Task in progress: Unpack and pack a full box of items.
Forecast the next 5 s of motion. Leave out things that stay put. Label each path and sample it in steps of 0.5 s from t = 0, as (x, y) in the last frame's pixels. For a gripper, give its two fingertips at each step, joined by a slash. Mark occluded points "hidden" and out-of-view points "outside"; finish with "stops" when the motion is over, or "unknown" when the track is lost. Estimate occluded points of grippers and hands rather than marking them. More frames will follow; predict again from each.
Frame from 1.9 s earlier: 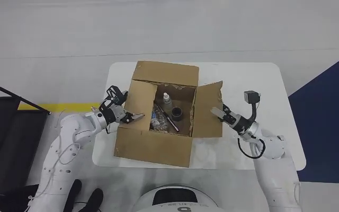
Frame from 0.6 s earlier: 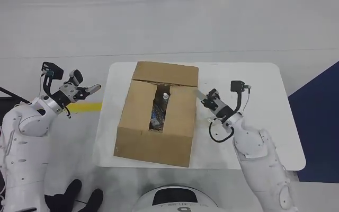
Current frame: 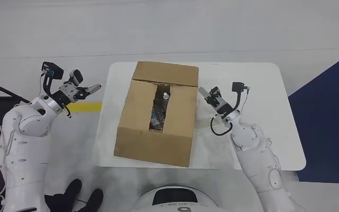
left gripper: (101, 86)/(76, 70) (101, 86)/(76, 70) (101, 86)/(76, 70) (102, 88)/(78, 72) (108, 100)/(88, 79) (115, 112)/(98, 86) (116, 123)/(103, 96) (117, 134)/(108, 106) (115, 138)/(110, 109) (117, 134)/(113, 103) (126, 124)/(115, 95)
right gripper: (200, 88)/(216, 88) (214, 74)/(217, 81) (202, 73)/(198, 79) (197, 84)/(192, 84) (192, 90)/(188, 89) (187, 97)/(185, 93) stops

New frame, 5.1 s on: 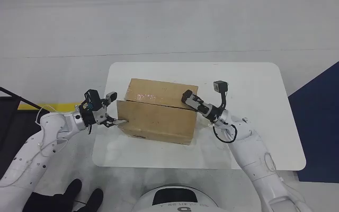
cardboard box: (158, 112) (158, 112) (160, 112) (167, 113) (173, 113) stops
clear tape strip: (210, 121) (210, 121) (211, 121) (216, 121) (221, 119) (222, 113) (224, 106) (223, 102) (217, 107) (213, 106) (211, 106)
left gripper: (128, 121)/(116, 94) (130, 121)/(118, 94) (133, 122)/(123, 96) (140, 125)/(131, 99) (143, 124)/(135, 98) (143, 123)/(134, 98) (143, 122)/(134, 97) (142, 121)/(133, 96) (142, 121)/(133, 96) (142, 116)/(130, 90) (147, 107)/(133, 83)
right gripper: (186, 98)/(184, 94) (197, 99)/(197, 92) (208, 102)/(213, 92) (216, 106)/(233, 99) (218, 106)/(243, 101) (217, 107)/(242, 101) (215, 107)/(241, 101) (214, 107)/(242, 102) (213, 105)/(247, 103) (207, 105)/(243, 103) (207, 105)/(242, 103)

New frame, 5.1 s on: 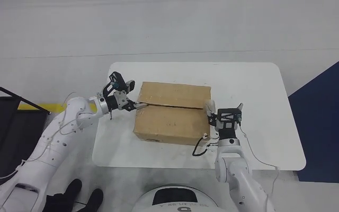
clear tape strip: (211, 106) (211, 105) (212, 105) (207, 107) (201, 108) (192, 109) (188, 110) (188, 110) (187, 110) (184, 111) (179, 111)
left gripper: (148, 105)/(133, 82) (151, 104)/(139, 81) (154, 100)/(139, 78) (155, 100)/(139, 79) (155, 102)/(140, 80) (154, 103)/(138, 82) (150, 102)/(133, 81) (147, 105)/(130, 81) (147, 109)/(132, 84) (149, 110)/(134, 86) (149, 110)/(134, 86)
right gripper: (207, 105)/(242, 103) (208, 103)/(245, 102) (209, 103)/(246, 102) (198, 105)/(233, 101) (183, 108)/(217, 100) (162, 109)/(194, 97) (160, 106)/(196, 95) (170, 102)/(209, 95) (177, 104)/(211, 99) (169, 111)/(198, 101) (164, 111)/(190, 98)

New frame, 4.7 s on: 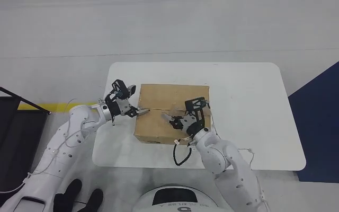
clear tape strip: (182, 111) (177, 111) (173, 110) (173, 110) (173, 110) (173, 110) (173, 110) (173, 110) (172, 109) (170, 107) (169, 103)
left gripper: (149, 110)/(135, 86) (149, 111)/(134, 86) (146, 109)/(130, 86) (132, 101)/(114, 81) (119, 96)/(108, 85) (121, 99)/(119, 101) (131, 104)/(131, 109) (136, 105)/(135, 107) (136, 105)/(134, 104) (134, 101)/(132, 102) (131, 95)/(130, 96)
right gripper: (162, 114)/(190, 101) (165, 108)/(191, 95) (170, 104)/(195, 92) (188, 107)/(212, 99) (199, 109)/(221, 103) (199, 109)/(221, 103) (199, 109)/(221, 103) (198, 109)/(221, 103) (199, 108)/(220, 103) (202, 103)/(217, 103) (203, 104)/(215, 104)

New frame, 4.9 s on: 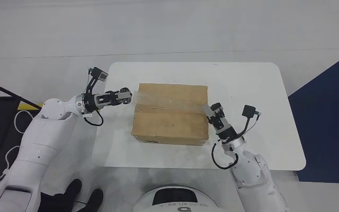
left gripper: (131, 94)/(130, 96) (130, 97)/(129, 98) (130, 99)/(129, 100) (131, 101)/(129, 102) (133, 103)/(131, 104) (132, 105)/(131, 106) stops
right gripper: (204, 104)/(216, 104) (199, 103)/(210, 104) (196, 102)/(206, 103) (194, 101)/(204, 103) (194, 100)/(206, 102) (195, 98)/(206, 101) (196, 98)/(206, 100) (197, 98)/(207, 101) (193, 100)/(202, 103) (184, 99)/(192, 104) (165, 97)/(172, 108)

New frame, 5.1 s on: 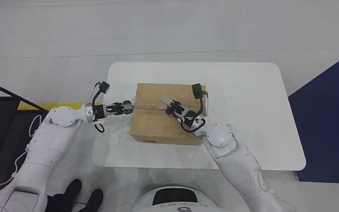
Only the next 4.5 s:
left gripper: (133, 107)/(131, 107) (133, 107)/(131, 107) (133, 107)/(131, 107) (131, 103)/(130, 106) (111, 93)/(112, 103) (100, 89)/(104, 99) (97, 88)/(103, 98) stops
right gripper: (161, 97)/(168, 109) (146, 95)/(154, 109) (132, 94)/(144, 109) (124, 92)/(136, 108) (116, 90)/(133, 108) (144, 77)/(150, 95) (179, 77)/(174, 94) (194, 75)/(185, 92) (223, 77)/(208, 94) (223, 77)/(208, 94)

